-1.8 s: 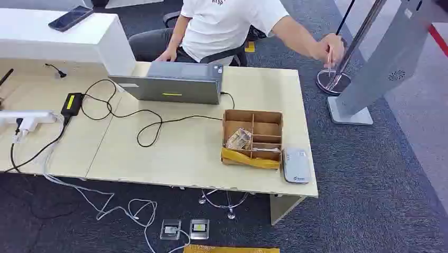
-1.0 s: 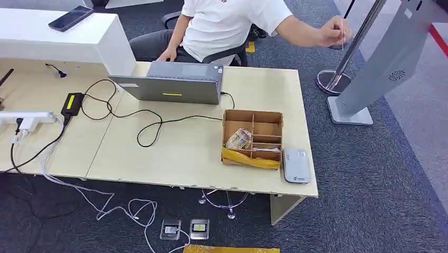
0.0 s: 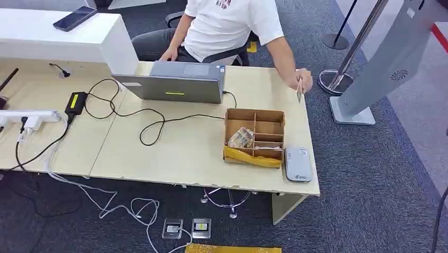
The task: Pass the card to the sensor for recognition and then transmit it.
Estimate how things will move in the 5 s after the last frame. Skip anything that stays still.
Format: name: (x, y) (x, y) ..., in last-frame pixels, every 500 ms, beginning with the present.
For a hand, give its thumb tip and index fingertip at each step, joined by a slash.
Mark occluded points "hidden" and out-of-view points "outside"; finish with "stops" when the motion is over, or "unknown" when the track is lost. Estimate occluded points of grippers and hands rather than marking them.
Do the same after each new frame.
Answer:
thin gold card: (300, 89) (321, 61) (339, 35) (341, 25) hidden (273, 41) (278, 61) (274, 61) (271, 60) stops
five-fingered robot hand: outside outside outside outside (315, 45)/(342, 6) (294, 56)/(296, 17) (283, 63)/(282, 27) (279, 61)/(275, 42) (276, 60)/(272, 52) stops
human hand on the right: (297, 83)/(302, 82) (318, 57)/(323, 54) (335, 35)/(340, 29) (337, 29)/(337, 22) outside (269, 41)/(270, 35) (268, 61)/(274, 57) (267, 61)/(274, 58) (248, 52)/(248, 47) (230, 50)/(224, 45) (222, 56)/(217, 55)

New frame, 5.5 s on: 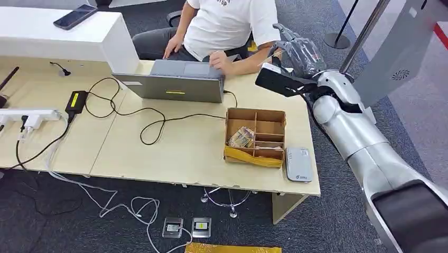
human hand on the left: (176, 52)/(166, 59) (182, 38)/(171, 43) (185, 41)/(174, 47) (197, 37)/(188, 44) (209, 35)/(200, 41) (214, 35)/(205, 42) (217, 35)/(208, 42) (219, 34)/(210, 40) (220, 31)/(212, 37) (218, 28)/(211, 36) (223, 29)/(214, 37)
human hand on the right: (214, 62)/(211, 64) (183, 42)/(182, 48) (189, 52)/(188, 57) (204, 47)/(202, 53) (218, 44)/(217, 50) (228, 43)/(226, 48) (233, 42)/(232, 48) (234, 42)/(233, 48) (232, 43)/(231, 49) (227, 42)/(225, 47) (232, 43)/(230, 49)

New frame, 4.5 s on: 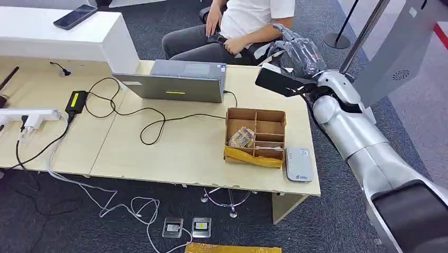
thin gold card: (271, 57) (271, 57) (314, 77) (347, 88) (350, 87) (348, 88) (343, 92) (339, 99) (335, 106) (331, 112) (328, 119)
five-fingered robot hand: (275, 58)/(270, 55) (275, 58)/(270, 55) (318, 78)/(313, 74) (350, 90)/(346, 86) (353, 88)/(348, 85) (351, 89)/(346, 86) (346, 94)/(342, 90) (342, 100)/(338, 97) (338, 107)/(334, 103) (335, 114)/(330, 110) (332, 120)/(327, 116)
human hand on the right: (227, 42)/(225, 47) (232, 43)/(230, 49) (233, 44)/(231, 50) (233, 44)/(231, 50) stops

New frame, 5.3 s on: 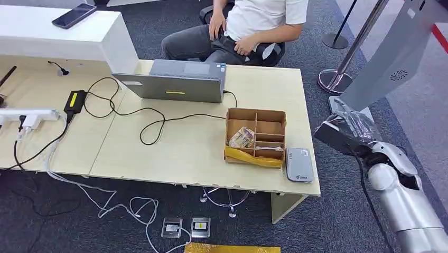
thin gold card: (328, 122) (323, 133) (319, 133) (308, 139) (303, 142) (300, 148) (298, 153) stops
five-fingered robot hand: (331, 124)/(326, 120) (328, 134)/(324, 131) (324, 135)/(319, 131) (312, 140)/(307, 137) (307, 143)/(302, 140) (304, 149)/(299, 146) (302, 154)/(298, 151) stops

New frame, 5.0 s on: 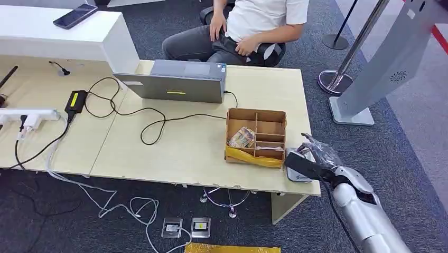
thin gold card: (298, 152) (302, 107) (305, 62) (309, 17) (278, 28) (248, 38) (243, 41) (245, 43) stops
five-fingered robot hand: (302, 154)/(298, 150) (305, 110)/(300, 105) (308, 66)/(302, 59) (311, 22)/(304, 13) (283, 32)/(275, 26) (255, 42)/(247, 38) (250, 45)/(242, 41) stops
human hand on the right: (238, 44)/(236, 50) (251, 36)/(248, 43) (263, 28)/(260, 36) (276, 20)/(272, 29) (259, 25)/(257, 36) (243, 30)/(242, 43) (242, 33)/(241, 46) (245, 36)/(243, 49) stops

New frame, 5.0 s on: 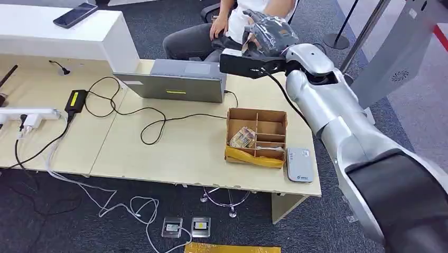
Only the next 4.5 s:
thin gold card: (245, 45) (245, 45) (244, 46) (244, 60) (241, 61) (229, 36) (227, 25) (229, 26) stops
five-fingered robot hand: (251, 45)/(244, 41) (251, 45)/(244, 41) (251, 46)/(244, 39) (259, 64)/(258, 45) (266, 78)/(269, 50) (264, 72)/(274, 46) (261, 59)/(281, 35) (267, 54)/(293, 24) (281, 60)/(309, 23) (291, 71)/(321, 36)
human hand on the left: (225, 32)/(216, 38) (225, 32)/(216, 38) (225, 33)/(216, 39) (223, 34)/(215, 40) (223, 33)/(214, 40) (224, 25)/(218, 34) (229, 20)/(225, 28) (233, 20)/(229, 28) (231, 24)/(227, 32) (231, 27)/(228, 36)
human hand on the right: (245, 39)/(244, 50) (245, 40)/(244, 51) (245, 41)/(243, 51) (244, 57)/(247, 63) (244, 59)/(249, 64) (234, 37)/(235, 43) (229, 28)/(228, 34) (229, 30)/(228, 35) (228, 33)/(227, 38) (230, 34)/(229, 40)

